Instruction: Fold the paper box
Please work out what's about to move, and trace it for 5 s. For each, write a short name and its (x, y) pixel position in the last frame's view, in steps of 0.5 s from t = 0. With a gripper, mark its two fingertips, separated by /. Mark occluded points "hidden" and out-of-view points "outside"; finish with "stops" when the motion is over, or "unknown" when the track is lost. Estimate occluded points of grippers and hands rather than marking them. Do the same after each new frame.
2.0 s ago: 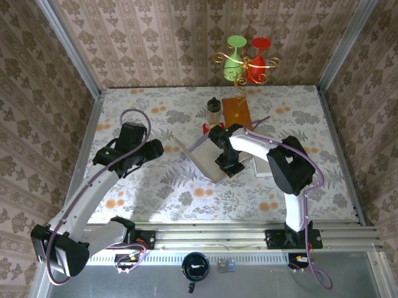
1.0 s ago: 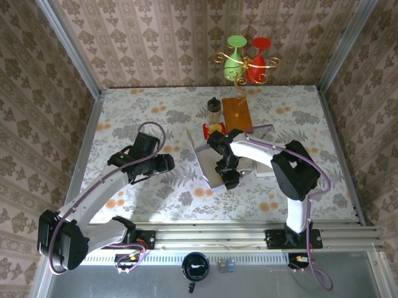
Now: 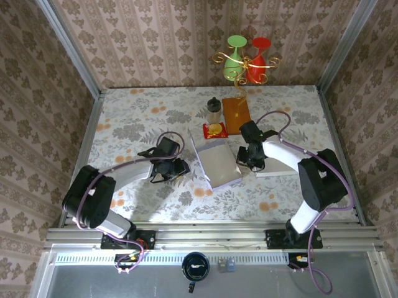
lavender paper box: (216, 163) (214, 163) (209, 164) (203, 164) (192, 161) (189, 156) stops
robot's left gripper: (181, 174)/(187, 171) (187, 172)/(191, 169) (187, 170)/(191, 168) (182, 168)/(185, 165) (184, 154)/(187, 152) (182, 142)/(188, 138) (152, 135)/(162, 131) (145, 163)/(156, 160) (146, 164)/(159, 163) stops
robot's right gripper: (243, 164)/(244, 165) (238, 168)/(238, 168) (226, 173)/(227, 173) (219, 176)/(219, 177) (199, 181)/(200, 182) (195, 176)/(199, 179) (223, 143)/(230, 144) (217, 139)/(224, 134) (209, 136)/(215, 127) (204, 131)/(208, 123) (204, 132)/(205, 129)

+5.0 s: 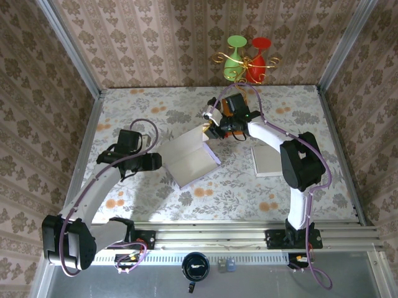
lavender paper box: (188, 157) (185, 153) (191, 158) (198, 162) (201, 164) (201, 162) (200, 158) (198, 155) (196, 151) (196, 154) (197, 157)
robot's left gripper: (147, 163)/(159, 162) (145, 159)/(157, 158) (155, 148)/(165, 150) (165, 149)/(174, 153) (170, 149)/(175, 152) (174, 149)/(174, 150) (172, 145)/(172, 145) (169, 141)/(169, 141) (171, 142)/(171, 142) (172, 148)/(172, 148) (172, 152)/(172, 152)
robot's right gripper: (204, 132)/(205, 129) (208, 134)/(208, 134) (223, 144)/(224, 144) (225, 144)/(225, 144) (225, 144)/(225, 144) (225, 144)/(225, 144) (222, 137)/(222, 136) (215, 132)/(215, 132) (216, 136)/(216, 136) (217, 140)/(217, 140) (220, 144)/(234, 149)

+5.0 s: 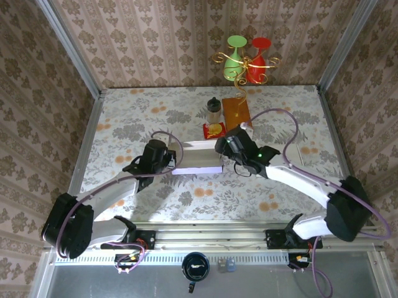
lavender paper box: (197, 157) (197, 158) (199, 159) (199, 160) (198, 162) (197, 164) (204, 166) (205, 166) stops
robot's left gripper: (172, 152)/(172, 152) (173, 154)/(173, 154) (175, 155)/(175, 155) (175, 155)/(176, 155) (172, 155)/(180, 156) (167, 165)/(176, 165) (167, 162)/(175, 160) (175, 172)/(183, 169) (181, 176)/(187, 172) stops
robot's right gripper: (220, 143)/(235, 149) (218, 139)/(223, 151) (206, 141)/(209, 152) (207, 144)/(207, 146) (209, 149)/(209, 150) (210, 151)/(210, 152) (217, 164)/(217, 164) (218, 168)/(218, 169) (218, 169)/(219, 171) (219, 171)/(221, 176) (232, 154)/(243, 162)

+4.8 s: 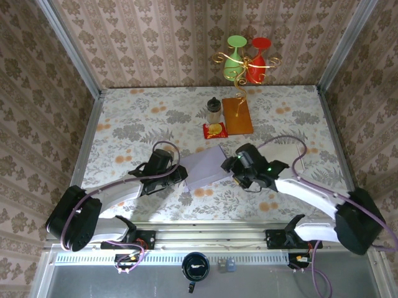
lavender paper box: (206, 168) (206, 168) (206, 168) (207, 168) (207, 168) (207, 169) (207, 169) (207, 169) (204, 168) (200, 166) (199, 163)
robot's left gripper: (182, 175)/(186, 173) (181, 175)/(185, 173) (181, 174)/(185, 172) (182, 174)/(185, 172) (181, 173)/(185, 172) (181, 174)/(185, 172) (182, 173)/(185, 173) (182, 173)/(184, 172) (178, 171)/(179, 170) stops
robot's right gripper: (224, 167)/(234, 177) (226, 156)/(238, 159) (223, 165)/(232, 166) (224, 165)/(230, 166) (225, 166)/(229, 166) (226, 167)/(229, 167) (228, 160)/(237, 161) (224, 162)/(233, 164) (219, 162)/(229, 165) (214, 159)/(222, 164) (209, 159)/(216, 163)

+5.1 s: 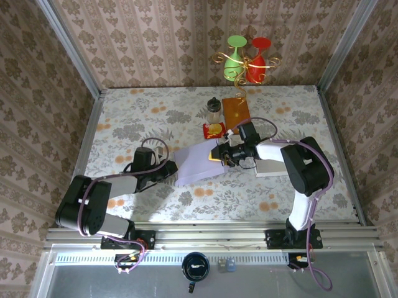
lavender paper box: (198, 163) (198, 159) (201, 159) (211, 167) (213, 171) (215, 172) (220, 170) (220, 165) (218, 162) stops
robot's left gripper: (176, 169)/(178, 168) (174, 158)/(180, 158) (183, 163)/(190, 171) (189, 170)/(195, 186) (188, 166)/(193, 182) (191, 166)/(195, 182) (197, 164)/(200, 175) (199, 165)/(202, 174) (196, 164)/(200, 173) (195, 164)/(200, 173) (197, 161)/(202, 170)
robot's right gripper: (209, 158)/(215, 163) (209, 153)/(213, 158) (214, 151)/(217, 157) (224, 163)/(226, 170) (229, 167)/(230, 174) (229, 168)/(231, 175) (235, 167)/(236, 178) (238, 151)/(240, 165) (250, 148)/(252, 159) (231, 155)/(235, 164) (227, 152)/(230, 159)

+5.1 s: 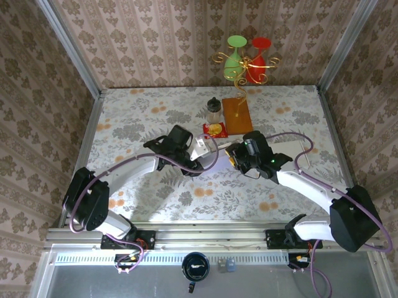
lavender paper box: (216, 160) (216, 160) (216, 161) (215, 163) (212, 167) stops
robot's right gripper: (227, 151)/(230, 158) (227, 153)/(229, 157) (240, 135)/(246, 140) (240, 140)/(249, 139) (231, 151)/(239, 147) (233, 152)/(240, 147) (235, 152)/(238, 150) stops

